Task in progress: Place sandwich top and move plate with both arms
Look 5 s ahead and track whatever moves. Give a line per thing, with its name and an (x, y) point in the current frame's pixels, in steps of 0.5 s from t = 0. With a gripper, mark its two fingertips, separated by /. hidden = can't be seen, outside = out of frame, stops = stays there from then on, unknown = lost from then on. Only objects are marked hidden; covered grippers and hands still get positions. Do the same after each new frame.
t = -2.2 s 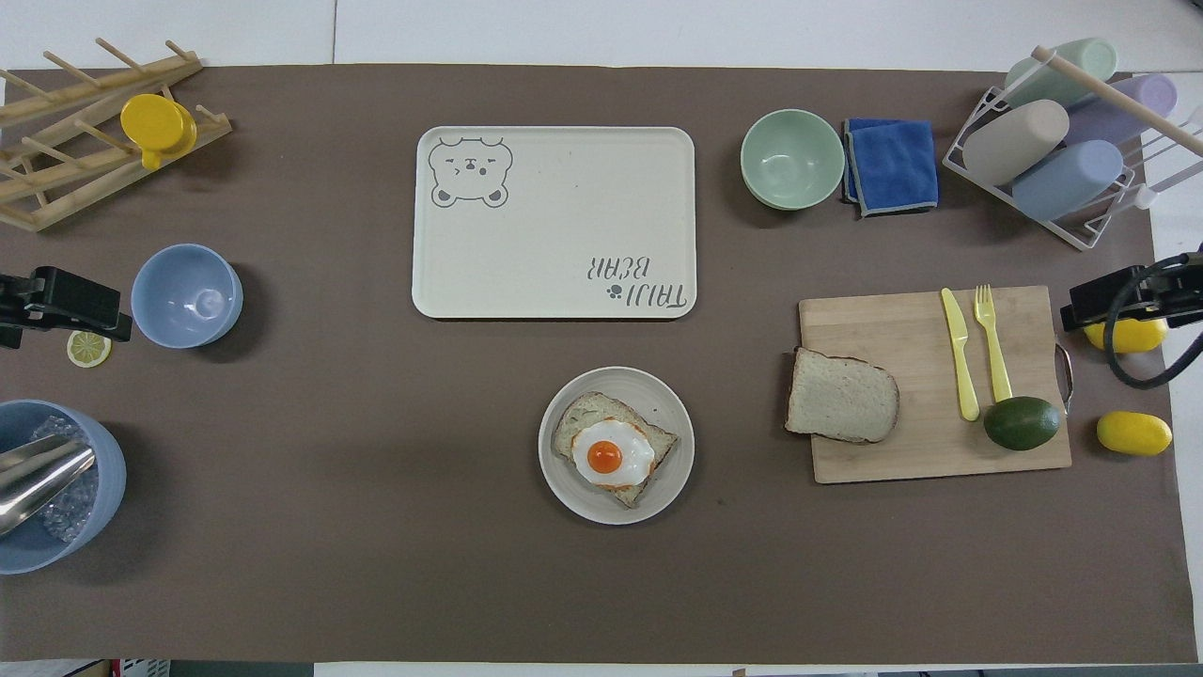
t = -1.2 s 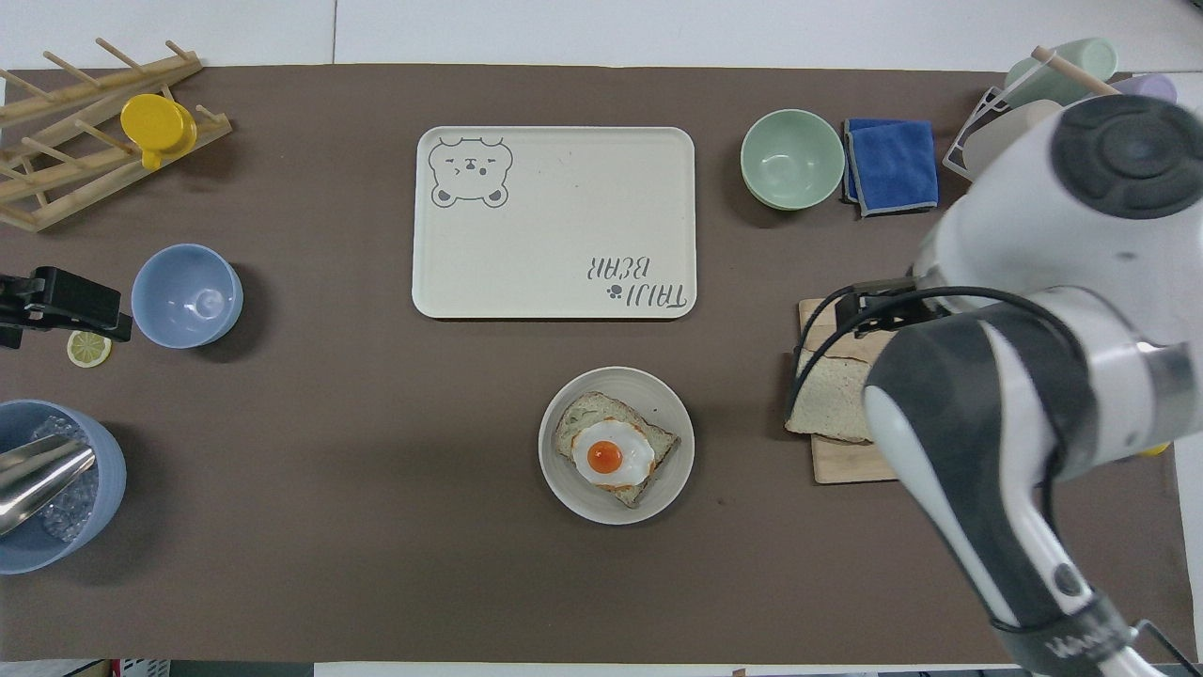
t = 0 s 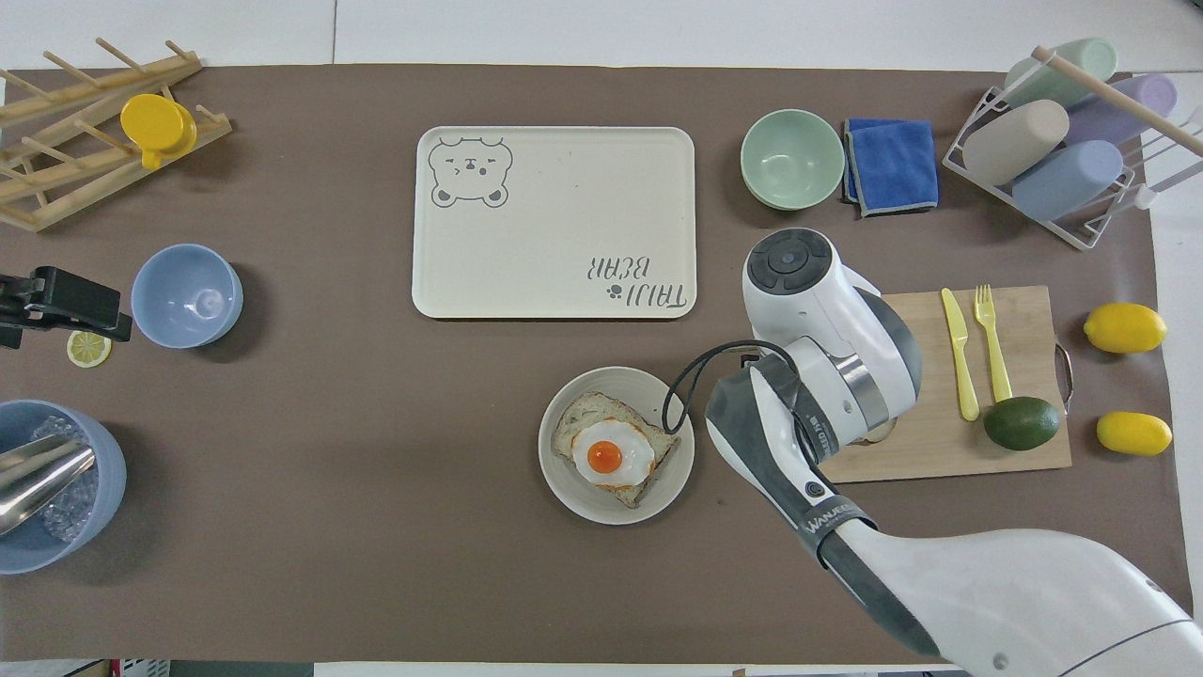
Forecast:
plain bread slice: (842, 397) hidden (724, 399) (642, 432) (630, 431) stops
robot's left gripper: (118, 326)/(14, 333) (118, 326)/(14, 333) (118, 326)/(14, 333) (118, 326)/(14, 333) (119, 327)/(14, 334) (125, 328)/(21, 334) (327, 352)/(234, 363) (497, 419)/(426, 428) (553, 460)/(496, 466) (565, 461)/(525, 466) (554, 459)/(548, 460)
robot's right gripper: (833, 384)/(774, 386) (819, 393)/(790, 394) (752, 397)/(745, 398) (615, 441)/(610, 442) (590, 439)/(584, 439) (616, 407)/(562, 409) (864, 282)/(778, 274) (1108, 304)/(1007, 300) (1149, 329)/(1048, 329) (1162, 338)/(1062, 336) (1173, 327)/(1073, 323)

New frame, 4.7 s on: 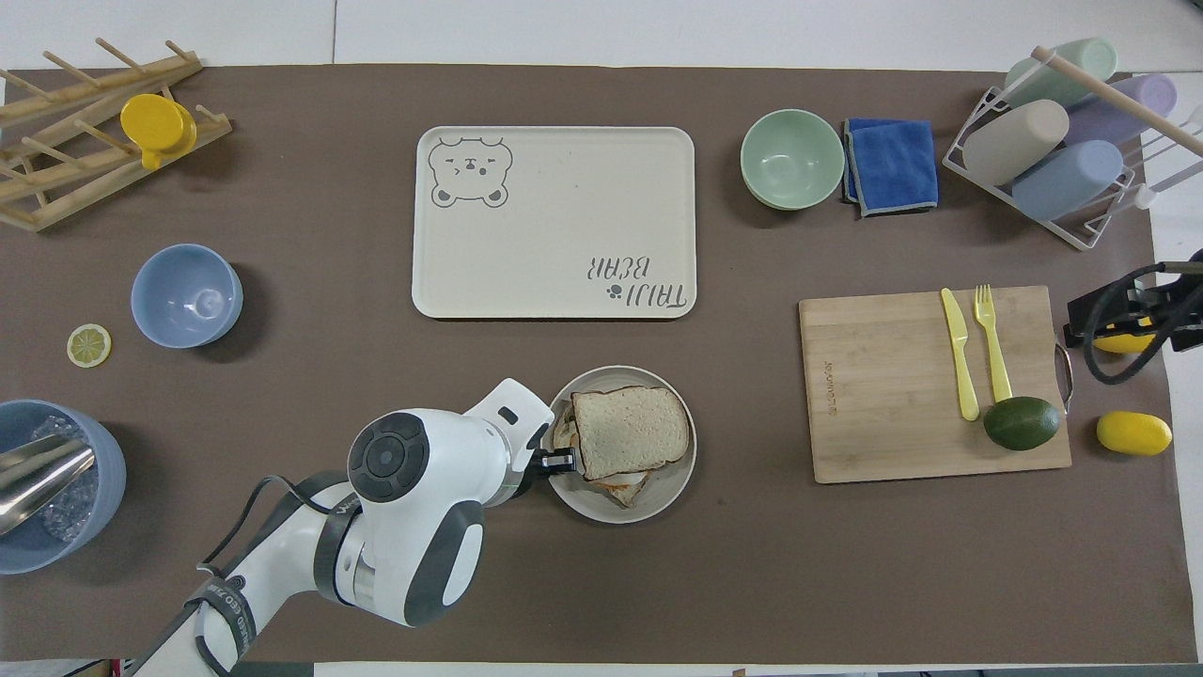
plain bread slice: (630, 431) (634, 436) (587, 341) (555, 238) (548, 204) stops
round white plate: (617, 444) (619, 447) (572, 360) (542, 258) (534, 225) stops
toast with fried egg: (613, 449) (615, 453) (568, 365) (538, 262) (532, 229) stops
robot's left gripper: (562, 461)/(534, 464) (553, 457)/(550, 458) (494, 374)/(491, 375) (461, 265)/(458, 267) (472, 242)/(469, 244) (469, 245)/(466, 247) (399, 226)/(360, 246) (248, 259)/(168, 279) (136, 346)/(37, 353) (137, 342)/(38, 347) (143, 330)/(46, 335)

